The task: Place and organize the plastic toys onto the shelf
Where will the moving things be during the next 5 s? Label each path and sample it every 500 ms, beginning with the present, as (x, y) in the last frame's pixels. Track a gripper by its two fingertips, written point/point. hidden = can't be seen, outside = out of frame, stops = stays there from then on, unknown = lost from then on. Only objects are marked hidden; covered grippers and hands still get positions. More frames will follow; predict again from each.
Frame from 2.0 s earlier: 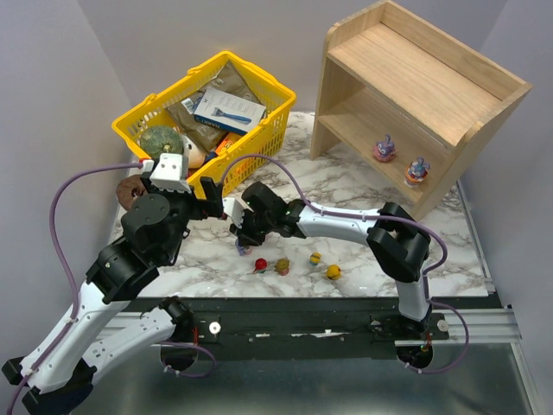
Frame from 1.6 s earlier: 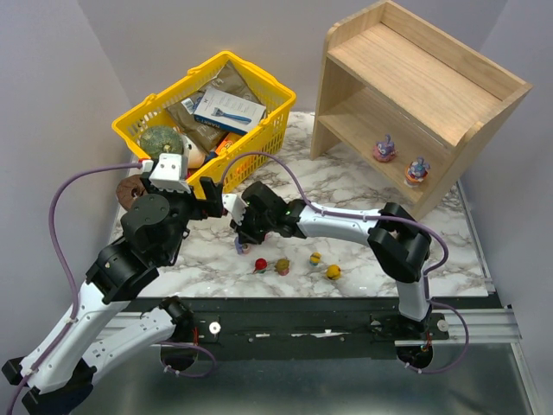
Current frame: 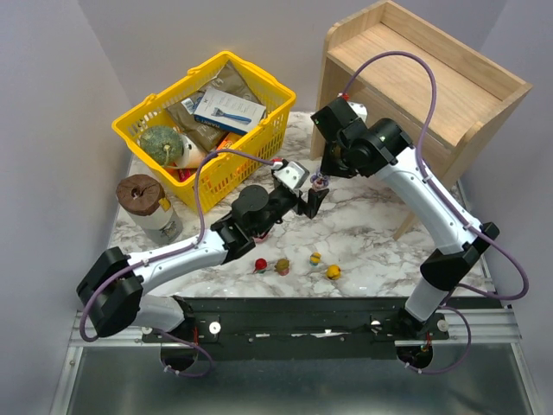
robot's left gripper: (305, 170)/(328, 189) (314, 165)/(336, 182) (319, 164)/(333, 175) (322, 166)/(336, 177) (320, 169)/(332, 178) (325, 178)/(334, 190) (326, 185)/(334, 198) (324, 186)/(333, 198) (325, 172)/(339, 192) (322, 172)/(336, 193) (326, 177)/(336, 195)

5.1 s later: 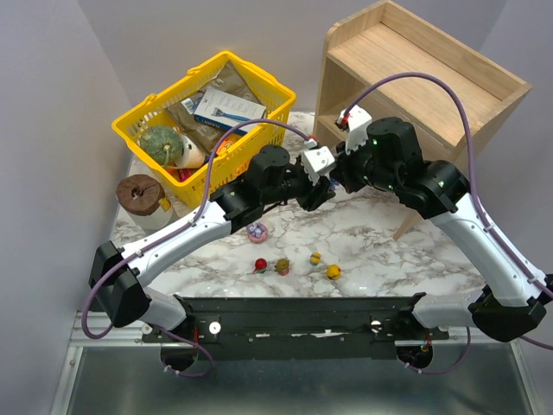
purple bunny toy with small cake: (329, 185) (328, 182) (333, 144) (348, 136) (364, 129) (367, 127) stops
robot's left gripper: (327, 179)/(335, 194) (327, 178)/(335, 189) (334, 142)/(343, 151) (359, 127)/(368, 135) (363, 126)/(371, 134) (365, 124)/(373, 132) (364, 122)/(372, 130) (362, 121)/(373, 132) (359, 124)/(372, 136) (358, 121)/(371, 133) (363, 110)/(376, 123)
robot's right gripper: (332, 172)/(332, 172) (329, 167)/(344, 160) (348, 146)/(381, 139) (380, 154)/(417, 147) (379, 161)/(415, 155) (380, 165)/(417, 159) (379, 167)/(416, 161) (380, 170)/(418, 166) (382, 169)/(420, 167) stops

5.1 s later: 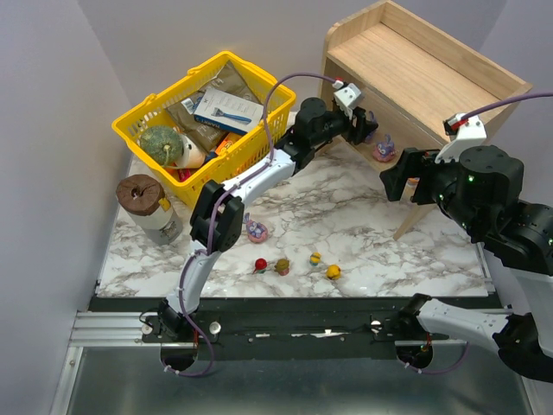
purple bunny toy on pink donut: (256, 230) (256, 230) (256, 230) (256, 230) (256, 230) (256, 230) (256, 230) (257, 231) (263, 226) (281, 206) (292, 202)
robot's left gripper: (364, 111)/(376, 124) (360, 124)/(373, 138) (348, 126)/(365, 144) (287, 145)/(312, 159) (210, 169)/(242, 171) (198, 176)/(232, 177) (208, 170)/(242, 174) (212, 167)/(246, 173) (214, 168)/(247, 174) (250, 190)/(276, 205) (273, 188)/(293, 206)
robot's right gripper: (384, 172)/(421, 169) (383, 172)/(420, 169) (382, 172)/(419, 170) (338, 184)/(369, 174) (261, 227)/(280, 209) (248, 230)/(259, 211) (245, 222)/(249, 208) (242, 222)/(244, 218) (254, 210)/(254, 210) (277, 179)/(277, 179) (289, 179)/(289, 179)

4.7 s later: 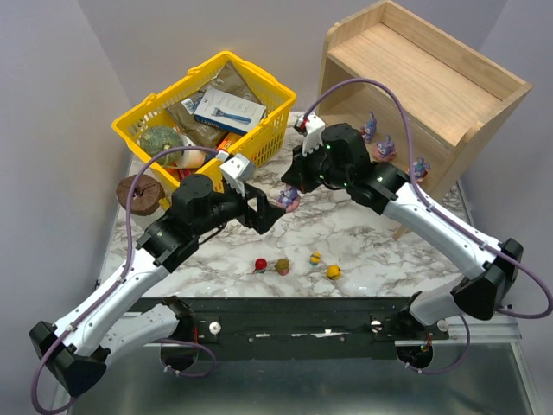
purple bunny toy on pink donut: (289, 198) (294, 205) (293, 204) (294, 199) (296, 191) (318, 159) (343, 128) (350, 118) stops
robot's left gripper: (263, 192)/(285, 210) (278, 183)/(297, 200) (285, 184)/(301, 198) (294, 187)/(303, 195) (294, 184)/(303, 190) (317, 136)/(327, 142) (342, 118)/(351, 124) (346, 109)/(354, 117) (345, 106)/(353, 113) (345, 106)/(354, 113) (346, 108)/(357, 117)
robot's right gripper: (284, 178)/(284, 178) (290, 183)/(290, 183) (288, 181)/(288, 181) (290, 178)/(290, 178) (295, 151)/(316, 146) (335, 144)/(359, 138) (374, 156)/(399, 146) (372, 161)/(398, 152) (364, 162)/(390, 152) stops

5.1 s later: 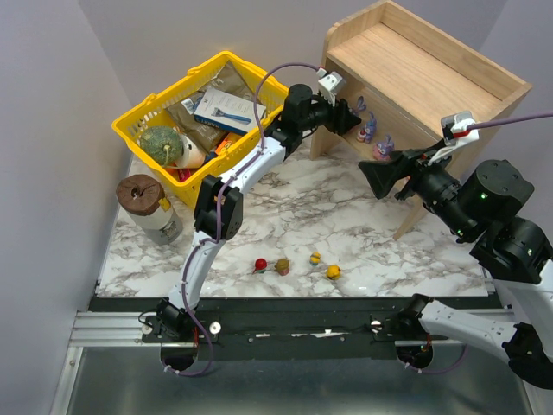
small yellow and blue figurine: (315, 259) (315, 259) (315, 259) (315, 259) (315, 259) (315, 259) (315, 259) (315, 259) (315, 256) (312, 250) (321, 210)
robot's left gripper: (346, 109)/(357, 118) (347, 107)/(360, 118) (341, 103)/(355, 113) (330, 98)/(345, 108) (326, 119)/(340, 129) (264, 139)/(293, 148) (239, 163)/(269, 170) (236, 164)/(266, 171) (234, 163)/(263, 170) (233, 163)/(263, 170) (246, 165)/(274, 176)
robot's right gripper: (362, 160)/(389, 151) (363, 161)/(390, 152) (370, 161)/(397, 153) (370, 162)/(397, 156) (364, 164)/(392, 159) (316, 225)/(337, 211) (305, 257)/(319, 246) (305, 260)/(318, 251) (308, 260)/(318, 253) (308, 255)/(315, 251) (309, 205)/(318, 202)

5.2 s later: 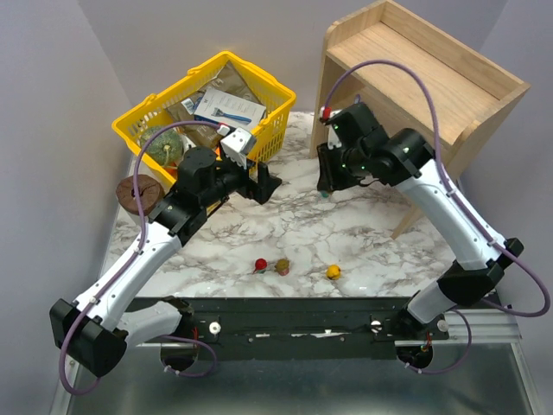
small yellow and blue figurine: (326, 191) (338, 178) (338, 186) (340, 190) (341, 192) (341, 193) (340, 193) (339, 192) hidden hidden (345, 162)
robot's left gripper: (256, 163)/(281, 179) (308, 168)/(321, 196) (330, 167)/(340, 190) (335, 170)/(345, 193) (334, 167)/(346, 195) (331, 165)/(345, 196) (334, 173)/(343, 196) (338, 188)/(340, 193) (339, 180)/(343, 185) (343, 169)/(347, 172) (335, 157)/(354, 175)
robot's right gripper: (321, 187)/(331, 184) (334, 173)/(343, 171) (333, 181)/(342, 179) (336, 185)/(345, 183) (336, 186)/(345, 185) (337, 187)/(346, 185) (336, 187)/(345, 186) (334, 184)/(343, 184) (329, 172)/(348, 172) (331, 156)/(342, 156) (342, 140)/(352, 140)

